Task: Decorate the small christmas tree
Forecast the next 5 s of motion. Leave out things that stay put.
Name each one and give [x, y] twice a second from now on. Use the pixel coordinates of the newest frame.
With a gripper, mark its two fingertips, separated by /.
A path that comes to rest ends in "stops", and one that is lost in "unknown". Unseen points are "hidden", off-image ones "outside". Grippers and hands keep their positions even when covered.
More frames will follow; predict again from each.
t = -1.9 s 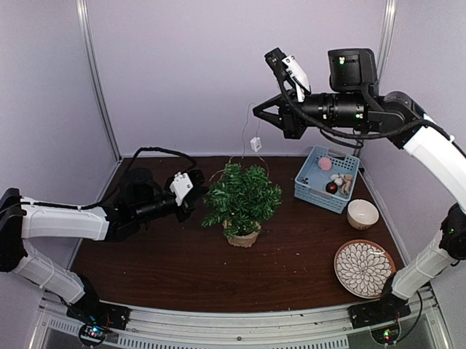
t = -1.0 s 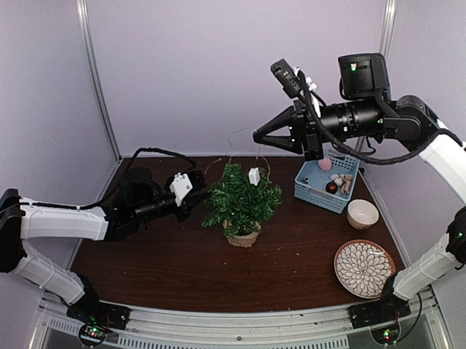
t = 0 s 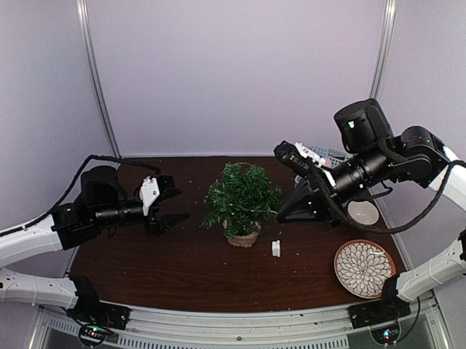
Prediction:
string lights with white battery box: [276, 248] [287, 249] [298, 250] [304, 250] [303, 250] [308, 250] [309, 248] [310, 247] [314, 246] [322, 236] [332, 217]
robot's left gripper: [182, 193]/[190, 216] [211, 223]/[211, 228] [208, 183]/[213, 198] [221, 198]/[221, 207] [221, 197]/[221, 210] [222, 193]/[222, 200] [223, 196]/[223, 206] [229, 195]/[229, 199] [229, 203]/[229, 203] [242, 216]/[242, 216] [261, 213]/[261, 213]
robot's right gripper: [277, 219]/[277, 219] [297, 208]/[297, 208] [307, 215]/[307, 215] [309, 218]/[309, 218] [311, 220]/[311, 220] [313, 219]/[313, 219] [315, 216]/[315, 216] [317, 215]/[317, 215] [319, 215]/[319, 215] [325, 205]/[325, 205] [332, 189]/[332, 189]

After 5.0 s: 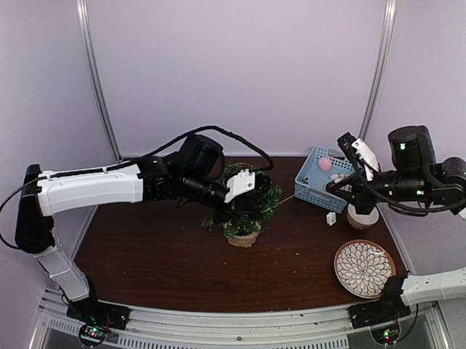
string lights with white battery box: [331, 218] [336, 207] [334, 203] [317, 187] [283, 170] [255, 164] [243, 168] [243, 166] [240, 163] [243, 168] hidden
robot's left gripper: [260, 213]/[260, 213] [268, 212]/[268, 219] [256, 188]/[256, 203] [208, 152]/[214, 161] [188, 142]/[196, 146] [205, 155]/[211, 162] [226, 144]/[230, 153] [241, 152]/[243, 158] [243, 149]/[243, 150] stops
robot's right gripper: [332, 189]/[332, 189] [340, 182]/[340, 182] [337, 181]/[337, 181] [311, 164]/[311, 164] [281, 150]/[281, 150] [253, 140]/[253, 140] [243, 144]/[243, 144] stops

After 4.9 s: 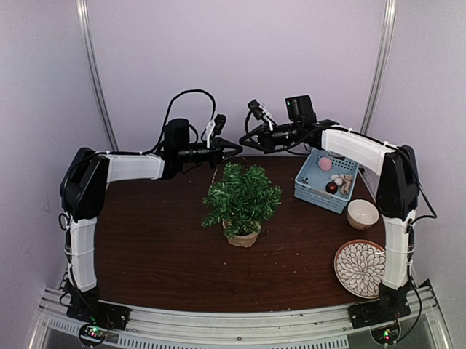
small potted christmas tree: [242, 202] [242, 202] [242, 202] [242, 202] [242, 202] [242, 202] [251, 203] [265, 202] [273, 201] stops
robot's left gripper: [242, 150]/[242, 151] [235, 144]/[238, 150] [212, 156]/[219, 165] [218, 179]/[223, 188] [211, 197]/[217, 203] [211, 208]/[217, 213] [223, 219]/[228, 224] [243, 230]/[248, 235] [233, 228]/[240, 236] [233, 204]/[240, 211] [246, 207]/[250, 212]
robot's right gripper: [241, 142]/[242, 142] [255, 141]/[258, 138] [290, 167]/[297, 166] [286, 191]/[293, 193] [274, 203]/[281, 204] [279, 211]/[286, 214] [284, 213]/[292, 216] [289, 213]/[298, 217] [293, 214]/[302, 217] [292, 214]/[300, 218] [291, 217]/[299, 221]

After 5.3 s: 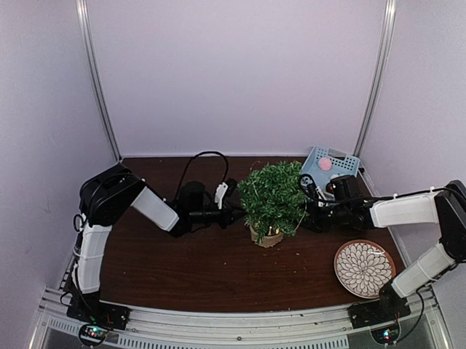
small potted christmas tree: [273, 201] [272, 200] [270, 199] [261, 202] [257, 204] [252, 204] [245, 205] stops
robot's left gripper: [248, 213]/[248, 213] [236, 214]/[236, 214] [235, 217]/[235, 217] [243, 219]/[243, 219] [246, 216]/[246, 216] [237, 224]/[240, 226] [222, 222]/[230, 229] [212, 219]/[222, 225] [207, 217]/[218, 222] [188, 210]/[201, 212] [176, 192]/[197, 195]
robot's right gripper: [288, 219]/[295, 224] [281, 223]/[288, 228] [277, 226]/[282, 229] [267, 229]/[270, 232] [261, 231]/[265, 234] [259, 231]/[264, 234] [255, 232]/[259, 236] [255, 231]/[260, 235] [270, 221]/[276, 226] [290, 207]/[297, 211] [322, 149]/[332, 152]

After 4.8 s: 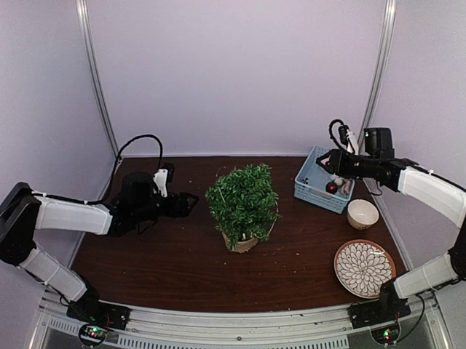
pink pom-pom ornament: [325, 164] [325, 164] [325, 164] [325, 164] [325, 161] [328, 147] [330, 134] [323, 115] [299, 142] [275, 169] [267, 180]
robot's left gripper: [180, 197]/[198, 199] [175, 195]/[196, 199] [175, 196]/[196, 201] [177, 198]/[197, 203] [178, 196]/[199, 200] [176, 190]/[196, 194] [175, 181]/[194, 190] [184, 187]/[198, 204] [217, 215]/[224, 238] [227, 219]/[234, 240] [245, 232]/[251, 253]
robot's right gripper: [316, 162]/[325, 165] [319, 160]/[329, 161] [324, 161]/[334, 161] [322, 163]/[331, 163] [329, 164]/[329, 164] [332, 157]/[332, 157] [333, 136]/[333, 136] [329, 119]/[329, 119] [305, 148]/[305, 148] [283, 181]/[283, 181] [278, 189]/[278, 189]

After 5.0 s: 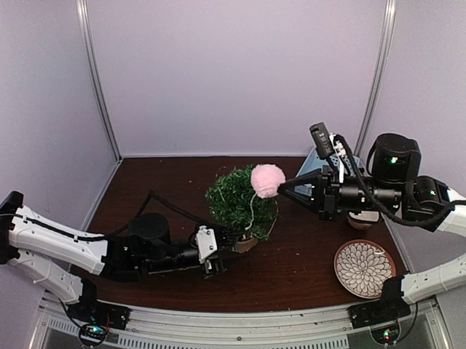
pink pom-pom ornament: [267, 180] [269, 180] [269, 183] [269, 184] [269, 186] [266, 224] [255, 260] [264, 266] [266, 269] [268, 271] [269, 273]
robot's left gripper: [245, 233]/[251, 254] [249, 222]/[255, 237] [251, 224]/[253, 229] [251, 226]/[254, 230] [251, 226]/[252, 227] [234, 226]/[234, 227] [235, 256]/[235, 256] [248, 256]/[248, 257] [255, 257]/[255, 257] [260, 249]/[260, 250] [261, 244]/[261, 244]
robot's right gripper: [278, 189]/[278, 189] [279, 189]/[279, 189] [279, 192]/[279, 192] [280, 191]/[280, 191] [279, 193]/[279, 193] [280, 221]/[280, 221] [274, 264]/[280, 254] [279, 280]/[288, 254] [267, 293]/[274, 263] [252, 294]/[255, 264] [252, 288]/[253, 272]

